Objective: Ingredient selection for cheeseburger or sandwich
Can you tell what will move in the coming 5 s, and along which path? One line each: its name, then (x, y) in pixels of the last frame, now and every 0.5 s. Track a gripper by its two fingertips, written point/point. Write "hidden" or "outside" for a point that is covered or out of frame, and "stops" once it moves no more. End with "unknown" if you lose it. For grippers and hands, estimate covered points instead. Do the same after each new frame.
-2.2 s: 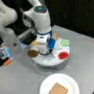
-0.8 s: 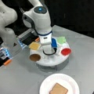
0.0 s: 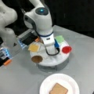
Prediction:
gripper: (51, 55)/(48, 47) (51, 54)/(48, 47) (51, 54)/(47, 47) (51, 53)/(48, 45) (51, 51)/(48, 43) (50, 47)/(48, 38) (47, 47)/(48, 38) (42, 50)/(46, 39) (36, 52)/(42, 41) (32, 59)/(39, 47) (32, 66)/(38, 53)

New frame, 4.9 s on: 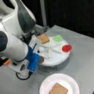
gripper: (32, 66)/(38, 53) (32, 67)/(38, 55) (31, 70)/(37, 58) (32, 70)/(37, 58) (32, 69)/(38, 58) (34, 67)/(39, 57) (36, 66)/(40, 55) (36, 65)/(40, 55) (36, 64)/(40, 54) stops

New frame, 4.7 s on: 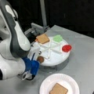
brown burger patty: (38, 60) (38, 60) (39, 59) (39, 59) (39, 57) (40, 53) (44, 53) (49, 57) (52, 65) hidden (56, 77)
gripper: (36, 64)/(40, 54) (36, 64)/(40, 54) (37, 61)/(39, 57) (38, 58)/(38, 58) (38, 58)/(38, 57) (38, 53)/(38, 53) (42, 52)/(42, 52) (47, 57)/(47, 56) (50, 64)/(50, 63) (51, 69)/(52, 68) (54, 78)/(55, 77)

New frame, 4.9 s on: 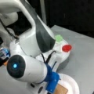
brown burger patty: (56, 77) hidden hidden hidden hidden hidden (61, 88) stops
gripper: (54, 76)/(54, 76) (56, 83)/(56, 82) (57, 88)/(58, 88) (57, 90)/(57, 89) (57, 91)/(57, 90) (56, 92)/(57, 90) outside/(59, 85) outside/(57, 81) (49, 91)/(56, 75) (47, 87)/(55, 71) (49, 76)/(58, 62)

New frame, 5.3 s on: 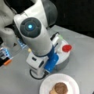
gripper: (46, 68)/(55, 55) (43, 53)/(52, 44) (44, 50)/(53, 42) (47, 48)/(55, 40) (48, 47)/(56, 39) (47, 47)/(55, 40) (46, 48)/(54, 41) (45, 50)/(53, 43) (45, 51)/(52, 44) (45, 52)/(52, 45) (45, 52)/(52, 46)

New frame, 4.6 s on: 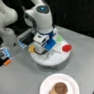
red tomato slice: (67, 48) (67, 49) (67, 49) (67, 48) (66, 47) (66, 45) (65, 44) (65, 43) (64, 42) (63, 41) (63, 41)
green lettuce leaf: (58, 38) (59, 39) (59, 39) (58, 38) (56, 38) (54, 37) (52, 37) hidden hidden hidden hidden
yellow cheese slice: (33, 49) (34, 48) (34, 48) (33, 49) (33, 51) (33, 52) (34, 54) (34, 55) (35, 56) (36, 57) (36, 58)
bread slice: hidden hidden hidden hidden (40, 40) (38, 41) (37, 41) (36, 42) (35, 43) (35, 44) (35, 45)
gripper: (45, 52)/(52, 45) (45, 52)/(52, 45) (47, 51)/(53, 44) (47, 52)/(52, 44) (48, 52)/(51, 44) (48, 53)/(50, 45) (48, 53)/(50, 45) (49, 53)/(49, 45) (50, 53)/(48, 45) (51, 53)/(48, 45) (52, 53)/(48, 45)

